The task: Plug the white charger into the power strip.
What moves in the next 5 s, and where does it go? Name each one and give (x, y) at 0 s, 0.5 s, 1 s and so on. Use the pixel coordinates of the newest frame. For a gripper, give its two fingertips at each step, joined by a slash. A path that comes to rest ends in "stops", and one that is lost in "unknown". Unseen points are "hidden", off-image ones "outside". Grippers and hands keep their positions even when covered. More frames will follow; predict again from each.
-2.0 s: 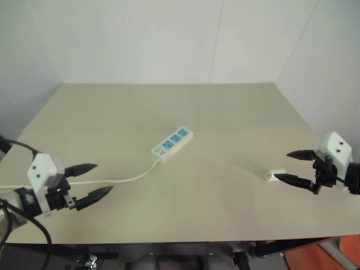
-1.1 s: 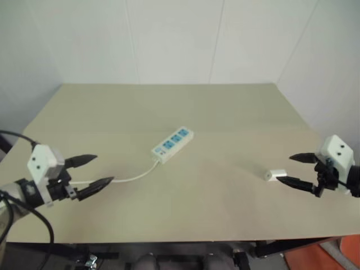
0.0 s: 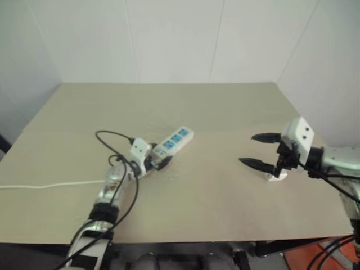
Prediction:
white power strip with blue sockets: (173, 145) (179, 143) (179, 143) (179, 143) (187, 165) (195, 183) stops
white charger: (276, 175) (278, 176) (278, 176) (278, 176) (277, 176) (276, 175) (276, 175) (276, 175) (276, 175) (272, 173) (260, 167)
left gripper: (158, 145)/(172, 156) (165, 141)/(178, 151) (167, 142)/(179, 154) (166, 143)/(177, 154) (172, 157)/(179, 175) (179, 172)/(183, 194) (179, 173)/(183, 195) (180, 174)/(184, 195) (180, 174)/(184, 196) (178, 174)/(183, 196) (176, 174)/(181, 196)
right gripper: (251, 138)/(238, 159) (239, 135)/(228, 157) (236, 133)/(225, 156) (237, 132)/(225, 154) (248, 131)/(236, 152) (255, 131)/(243, 152) (281, 147)/(278, 170) (272, 160)/(277, 182) (268, 165)/(273, 186) (263, 166)/(266, 184) (254, 162)/(253, 175)

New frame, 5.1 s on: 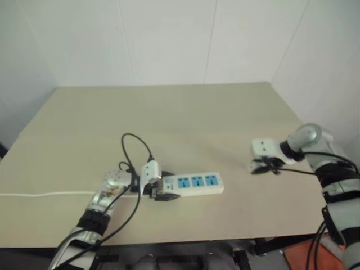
white charger: (258, 166) (213, 152) (184, 164) (178, 169) (177, 170) (178, 171) (181, 172) (182, 173) (180, 174) stops
right gripper: (253, 161)/(251, 173) (209, 147)/(205, 158) (180, 159)/(176, 168) (173, 164)/(169, 172) (172, 165)/(169, 173) (174, 166)/(171, 174) (176, 167)/(173, 176) (178, 168)/(174, 177) (176, 169)/(173, 178) (176, 171)/(173, 180) (176, 171)/(173, 183)

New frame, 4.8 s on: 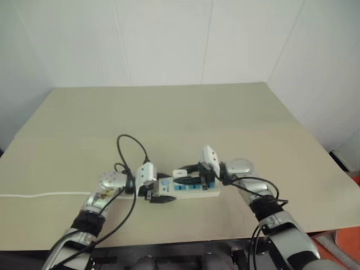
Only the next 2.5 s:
left gripper: (172, 177)/(177, 199) (171, 177)/(176, 199) (170, 177)/(175, 199) (168, 176)/(170, 200) (140, 163)/(142, 190) (120, 159)/(126, 186)
right gripper: (176, 171)/(173, 181) (175, 170)/(173, 186) (174, 170)/(173, 191) (184, 168)/(184, 189) (218, 156)/(216, 178) (242, 152)/(238, 173)

